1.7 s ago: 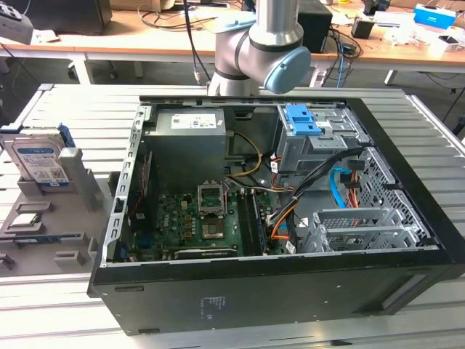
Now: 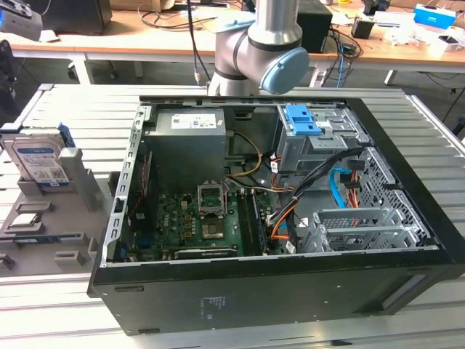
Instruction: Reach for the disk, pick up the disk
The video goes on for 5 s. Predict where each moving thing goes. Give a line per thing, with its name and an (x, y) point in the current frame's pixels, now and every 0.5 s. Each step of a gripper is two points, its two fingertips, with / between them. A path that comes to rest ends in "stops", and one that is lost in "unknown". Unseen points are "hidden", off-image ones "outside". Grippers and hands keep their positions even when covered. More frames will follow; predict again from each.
black two-finger gripper: (0, 133)/(15, 115) (2, 135)/(17, 116) (5, 137)/(20, 117) (7, 139)/(22, 118) (9, 140)/(25, 120) (11, 142)/(27, 121) (13, 144)/(29, 122) (13, 146)/(29, 124) (15, 147)/(30, 126) (16, 148)/(32, 128) (17, 151)/(32, 130)

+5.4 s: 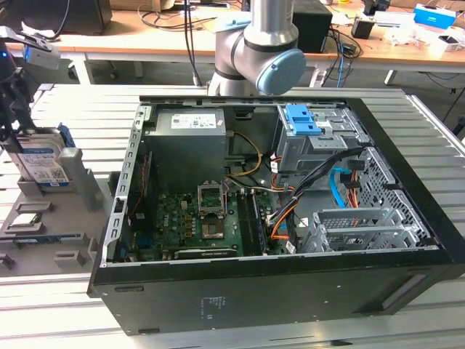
black two-finger gripper: (17, 153)/(32, 132) (19, 156)/(34, 136) (20, 158)/(33, 138) (19, 159)/(32, 138) (20, 157)/(30, 141) (21, 155)/(28, 144) (22, 155)/(27, 145) (22, 155)/(27, 145) (22, 154)/(27, 145) (21, 153)/(26, 144) (19, 151)/(24, 141)

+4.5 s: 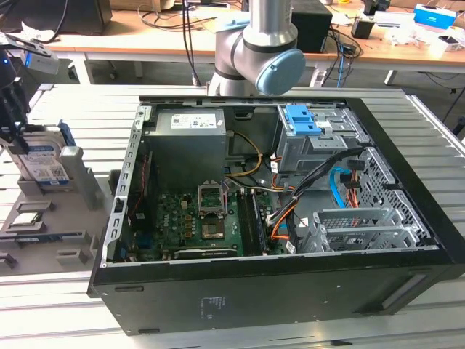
hard disk in blue caddy: (43, 158) (41, 155) (40, 152) (39, 150) (37, 147) (35, 144) (33, 140) (31, 136) (29, 132) (27, 128) (25, 125)
black two-finger gripper: (21, 153)/(26, 144) (19, 151)/(24, 141) (17, 148)/(23, 138) (15, 145)/(21, 135) (14, 142)/(19, 132) (11, 138)/(17, 128) (9, 133)/(15, 124) (6, 129)/(12, 119) (4, 124)/(10, 115) (1, 120)/(7, 110) (0, 116)/(5, 107)

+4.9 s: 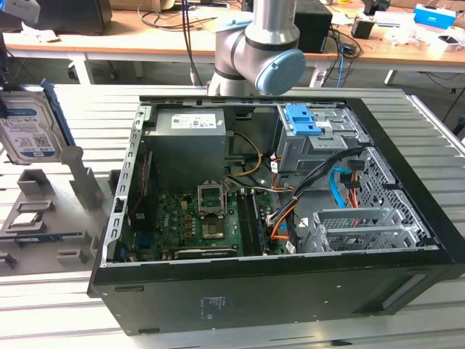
hard disk in blue caddy: (25, 126) (23, 122) (21, 117) (19, 113) (16, 107) (12, 100) (9, 85) (5, 70) (1, 55) (0, 48) (1, 47)

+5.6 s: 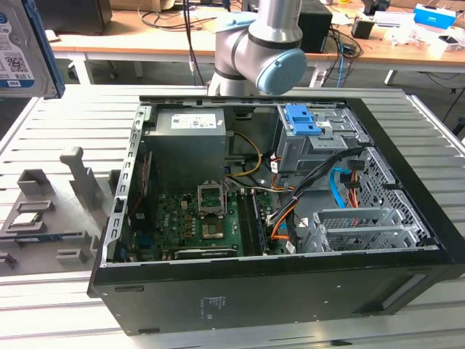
hard disk in blue caddy: (4, 47) (21, 47) (40, 47) (62, 47) (83, 47) (105, 48) (127, 48) (152, 48) (176, 49) (200, 49) (224, 49)
black two-finger gripper: outside outside (8, 26)/(13, 18) (29, 26)/(36, 19) (52, 27)/(59, 19) (76, 27)/(82, 20) (101, 28)/(106, 21) (127, 28)/(131, 21) (153, 29)/(155, 22) (180, 30)/(182, 22) (208, 30)/(208, 23)

